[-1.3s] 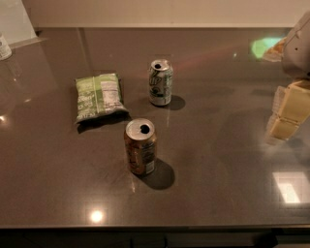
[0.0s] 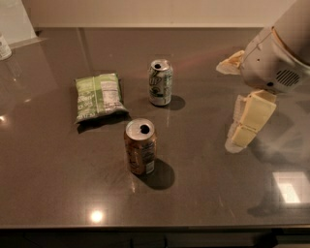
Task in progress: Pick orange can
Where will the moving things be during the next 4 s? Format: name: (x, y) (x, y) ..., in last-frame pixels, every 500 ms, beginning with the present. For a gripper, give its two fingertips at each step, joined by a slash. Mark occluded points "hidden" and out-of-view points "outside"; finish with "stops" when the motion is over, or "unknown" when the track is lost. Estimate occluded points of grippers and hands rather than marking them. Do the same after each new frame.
orange can: (141, 147) (141, 147) (141, 147) (141, 147) (140, 147) (140, 147) (142, 143) (148, 121) (156, 74)
robot gripper: (218, 69)/(231, 149) (185, 81)/(202, 159) (159, 92)/(181, 168) (143, 102)/(165, 173) (137, 113)/(154, 167) (132, 123)/(142, 162) (131, 122)/(139, 155) (139, 98)/(144, 132) (149, 45)/(151, 86)

